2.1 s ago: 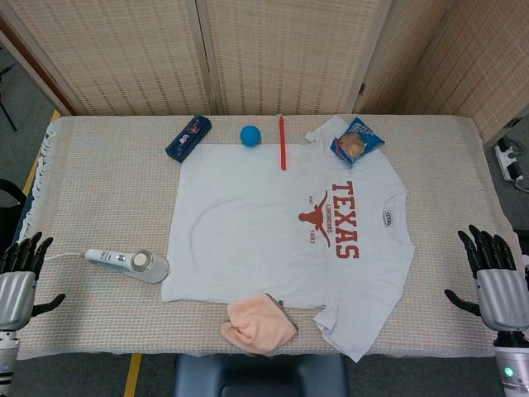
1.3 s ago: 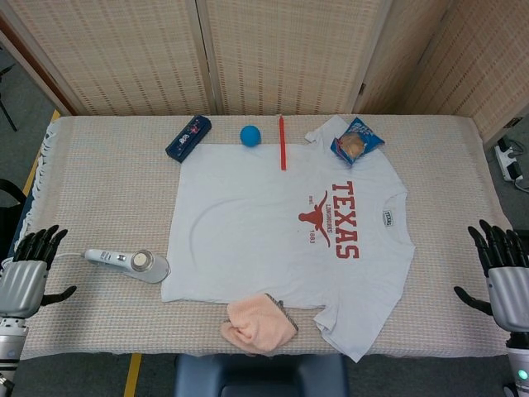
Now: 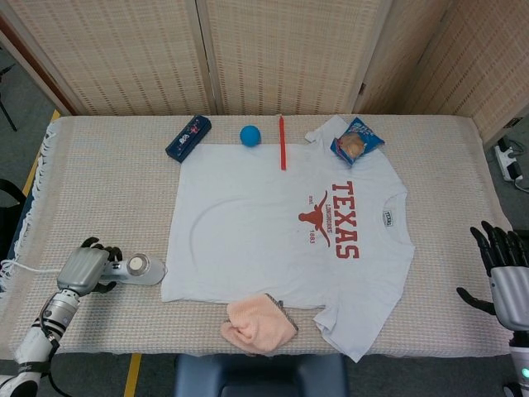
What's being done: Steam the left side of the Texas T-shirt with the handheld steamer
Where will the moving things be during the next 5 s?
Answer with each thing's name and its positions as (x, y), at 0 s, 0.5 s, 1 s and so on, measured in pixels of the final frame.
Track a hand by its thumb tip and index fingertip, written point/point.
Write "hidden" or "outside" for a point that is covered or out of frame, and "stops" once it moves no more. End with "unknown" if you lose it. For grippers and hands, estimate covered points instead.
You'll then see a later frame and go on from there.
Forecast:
white handheld steamer: (125, 270) (124, 278) (126, 277) (133, 272) (156, 252) (208, 247) (231, 249) (219, 241) (202, 232) (210, 234) (235, 244)
left robot hand: (115, 283)/(120, 259) (114, 284)/(118, 260) (117, 280)/(123, 263) (123, 274)/(126, 259) (144, 255)/(146, 240) (199, 244)/(202, 232) (223, 247)/(228, 235) (209, 239)/(212, 226) (188, 232)/(189, 219) (197, 236)/(197, 221) (224, 244)/(224, 229)
right robot hand: (458, 289)/(471, 228) (458, 289)/(471, 229) (460, 291)/(475, 230) (450, 296)/(459, 235) (412, 303)/(403, 253) (383, 306)/(363, 275) (374, 312)/(353, 286) (374, 317)/(352, 291) stops

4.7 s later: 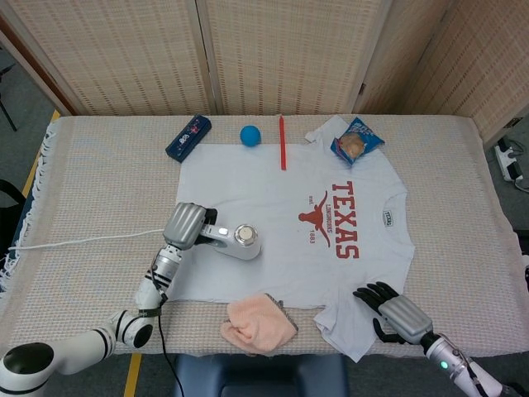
white handheld steamer: (224, 239) (242, 247) (229, 262) (222, 256) (206, 228) (197, 235) (195, 257) (198, 275) (185, 252) (172, 252) (169, 274)
left robot hand: (212, 240)/(211, 225) (231, 246)/(233, 232) (216, 261)/(220, 248) (208, 255)/(210, 241) (194, 230)/(194, 216) (184, 239)/(184, 225) (181, 261)/(183, 247) (182, 274)/(187, 261) (171, 254)/(173, 240) (158, 256)/(160, 242) (154, 276)/(157, 262)

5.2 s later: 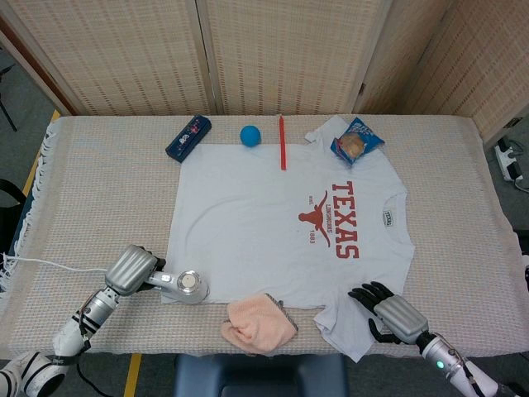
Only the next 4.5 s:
white handheld steamer: (170, 284) (140, 239) (122, 219) (119, 224) (114, 229) (116, 228) (116, 227) (115, 221) (118, 230) (118, 230)
left robot hand: (155, 285)/(159, 271) (127, 246)/(124, 232) (112, 228)/(105, 214) (111, 232)/(103, 218) (106, 237)/(97, 222) (107, 237)/(98, 223) (110, 233)/(100, 217) (110, 223)/(101, 176) (109, 237)/(99, 186) (101, 241)/(88, 190)
right robot hand: (370, 319)/(348, 294) (385, 307)/(363, 278) (390, 302)/(369, 271) (391, 301)/(370, 270) (390, 300)/(369, 270) (391, 300)/(370, 270) (391, 299)/(370, 269) (393, 299)/(372, 268) (394, 299)/(374, 267) (396, 298)/(387, 256)

